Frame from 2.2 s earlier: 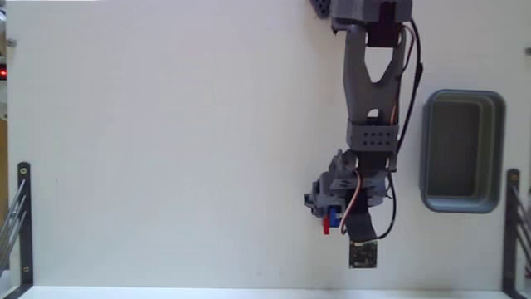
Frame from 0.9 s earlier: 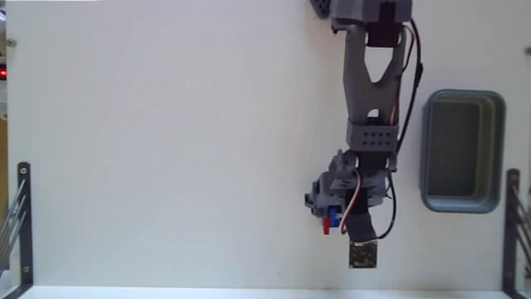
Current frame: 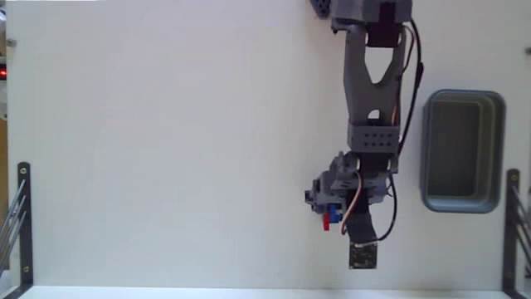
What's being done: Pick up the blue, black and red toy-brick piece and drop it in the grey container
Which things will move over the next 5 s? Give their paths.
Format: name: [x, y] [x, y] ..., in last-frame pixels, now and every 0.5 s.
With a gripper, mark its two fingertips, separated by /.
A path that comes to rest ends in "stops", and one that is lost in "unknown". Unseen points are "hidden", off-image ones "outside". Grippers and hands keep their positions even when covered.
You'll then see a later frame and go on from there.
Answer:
blue, black and red toy-brick piece: [335, 213] [339, 221] [344, 228] [346, 229] [348, 230] [350, 230] [352, 231] [363, 228] [387, 220] [412, 211] [439, 197]
gripper: [347, 208]/[348, 182] [352, 214]/[352, 188] [357, 222]/[357, 194] [362, 226]/[361, 197] [361, 226]/[361, 197] [361, 226]/[361, 197] [361, 226]/[361, 197] [369, 226]/[368, 196] [391, 215]/[387, 186] [424, 206]/[415, 178] [454, 188]/[440, 161]

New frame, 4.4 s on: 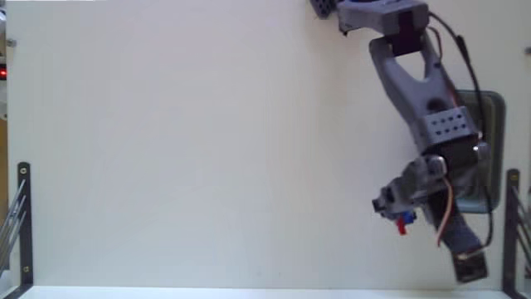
blue, black and red toy-brick piece: [407, 213] [434, 200] [456, 187] [469, 178] [471, 177] [470, 177] [451, 156] [453, 160] stops
gripper: [420, 208]/[412, 180] [450, 192]/[437, 165] [471, 172]/[455, 147] [484, 163]/[466, 139] [486, 162]/[467, 138] [486, 162]/[467, 138] [489, 160]/[441, 98] [489, 160]/[441, 98] [488, 159]/[440, 96] [474, 159]/[430, 95] [444, 158]/[410, 89]

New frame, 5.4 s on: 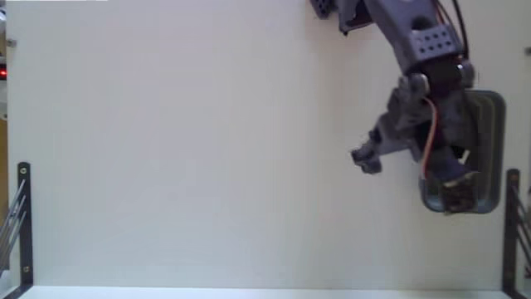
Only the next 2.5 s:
gripper: [415, 152]/[391, 81] [385, 138]/[373, 67] [365, 126]/[362, 57] [360, 121]/[360, 54] stops

